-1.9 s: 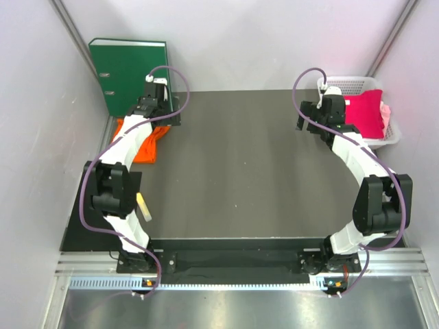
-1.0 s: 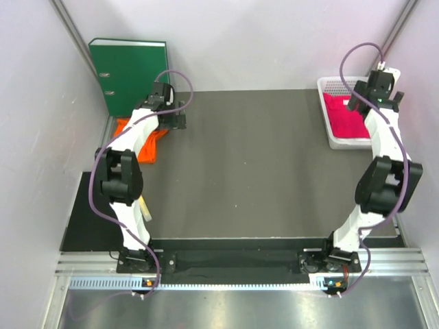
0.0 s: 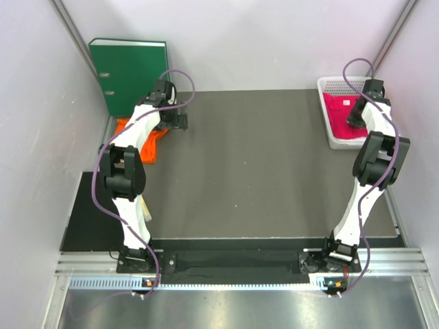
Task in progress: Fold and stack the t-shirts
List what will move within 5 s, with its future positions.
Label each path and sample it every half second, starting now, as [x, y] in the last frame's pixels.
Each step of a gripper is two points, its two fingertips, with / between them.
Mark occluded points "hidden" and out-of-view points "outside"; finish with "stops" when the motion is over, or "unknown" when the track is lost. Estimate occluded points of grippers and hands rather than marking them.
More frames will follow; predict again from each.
red t-shirt: [355, 115] [348, 107] [239, 123] [224, 164] [227, 175] [227, 175] [227, 175] [217, 165] [201, 142] [208, 130] [222, 139]
robot's left gripper: [163, 130]/[184, 129] [163, 132]/[184, 130] [163, 131]/[184, 129] [167, 131]/[188, 129] [199, 147]/[216, 145] [204, 167]/[220, 168] [220, 185]/[228, 185] [215, 157]/[215, 157] [193, 104]/[193, 104] [257, 72]/[257, 72] [229, 111]/[229, 111]
robot's right gripper: [352, 127]/[352, 127] [354, 97]/[354, 97] [257, 87]/[257, 87] [258, 179]/[275, 173] [256, 165]/[277, 160] [272, 145]/[294, 145] [275, 145]/[296, 146] [277, 150]/[298, 152] [278, 151]/[300, 153] [308, 146]/[329, 153] [309, 148]/[330, 156]

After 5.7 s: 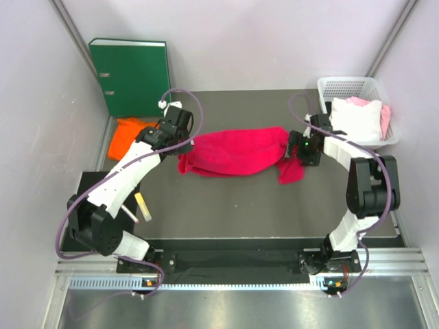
red t-shirt: [240, 152] [235, 149] [229, 132] [224, 131] [233, 93] [234, 127] [234, 168] [233, 173] stops
robot's left gripper: [186, 148]/[186, 148] [182, 134]/[182, 134] [161, 102]/[161, 102] [137, 82]/[137, 82] [153, 70]/[153, 70] [165, 139]/[165, 139] [147, 189]/[171, 181] [148, 145]/[170, 139] [162, 131]/[179, 127] [163, 126]/[179, 122] [170, 129]/[186, 125]
robot's right gripper: [283, 159]/[301, 164] [288, 165]/[288, 165] [313, 116]/[313, 116] [329, 109]/[329, 109] [319, 81]/[319, 81] [309, 160]/[309, 160] [295, 190]/[317, 195] [295, 158]/[319, 162] [298, 138]/[320, 142] [297, 137]/[305, 139] [304, 136]/[304, 136]

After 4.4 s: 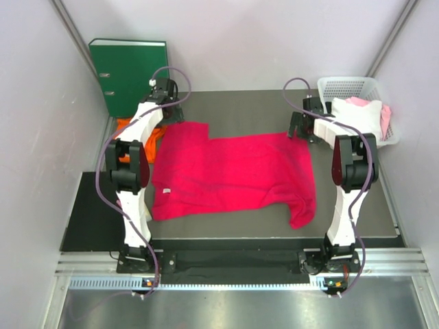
red t-shirt: [233, 173] [234, 173] [237, 171] [237, 171] [237, 167] [232, 132] [237, 144] [230, 147] [241, 92] [227, 130] [234, 173]
robot's left gripper: [162, 127]/[178, 123] [170, 129]/[185, 125] [173, 128]/[188, 123] [184, 122]/[184, 122] [176, 108]/[176, 108] [134, 81]/[134, 81] [92, 76]/[92, 76] [131, 35]/[131, 35] [94, 27]/[94, 27] [63, 41]/[63, 41] [155, 63]/[155, 63]
robot's right gripper: [293, 137]/[310, 141] [303, 136]/[303, 136] [310, 137]/[310, 137] [309, 138]/[309, 138] [313, 124]/[313, 124] [334, 101]/[334, 101] [373, 110]/[373, 110] [350, 98]/[350, 98] [390, 78]/[390, 78] [407, 98]/[407, 98] [332, 102]/[332, 102]

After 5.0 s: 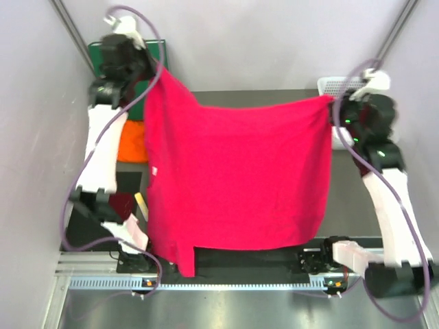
red t-shirt: [235, 174] [234, 182] [234, 183] [234, 182] [234, 182] [234, 183] [235, 185] [235, 191] [235, 197] stops
robot's left gripper: [155, 63]/[155, 63] [179, 110]/[179, 110] [177, 102]/[177, 102] [175, 108]/[175, 108] [176, 108]/[176, 108] [176, 108]/[176, 108] [170, 118]/[170, 118] [165, 142]/[165, 142] [161, 157]/[161, 157] [143, 166]/[165, 160] [159, 166]/[179, 162]
robot's right gripper: [332, 103]/[332, 103] [299, 128]/[299, 128] [299, 123]/[299, 123] [297, 117]/[313, 119] [296, 125]/[308, 127] [303, 130]/[303, 130] [314, 124]/[314, 124] [313, 156]/[313, 156] [314, 162]/[314, 162] [301, 171]/[322, 176] [298, 151]/[317, 156]

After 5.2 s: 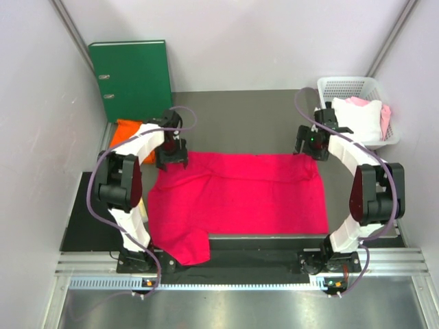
robot's left gripper: [168, 171]/[184, 168] [174, 174]/[188, 172] [176, 166]/[190, 164] [187, 167]/[187, 167] [176, 167]/[186, 166] [180, 172]/[187, 171] [182, 166]/[182, 166] [180, 178]/[180, 178] [179, 175]/[187, 175] [183, 170]/[190, 170] [187, 173]/[187, 173]
robot's right gripper: [295, 154]/[312, 158] [304, 172]/[304, 172] [305, 176]/[305, 176] [305, 177]/[305, 177] [303, 178]/[303, 178] stops

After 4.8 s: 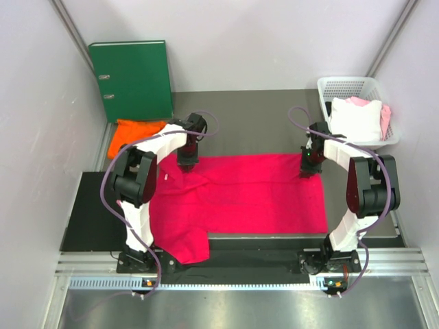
red t-shirt: [235, 197] [235, 197] [235, 197] [235, 197] [235, 197] [233, 188] [233, 179] [233, 174] stops
robot's left gripper: [188, 171]/[188, 171] [187, 171]/[187, 171] [186, 195]/[190, 195] [161, 166]/[184, 163] [156, 166]/[176, 163] [169, 153]/[169, 153] [171, 131]/[172, 131] [160, 141]/[179, 136] [169, 146]/[185, 142] [184, 148]/[187, 148] [180, 155]/[188, 153]
robot's right gripper: [301, 177]/[301, 177] [300, 176]/[300, 176] [300, 176]/[301, 176] [300, 165]/[311, 167] [305, 163]/[316, 165] [310, 165]/[310, 165] [308, 144]/[308, 144] [301, 137]/[316, 140] [298, 140]/[314, 144] [296, 137]/[311, 141] [293, 138]/[309, 142]

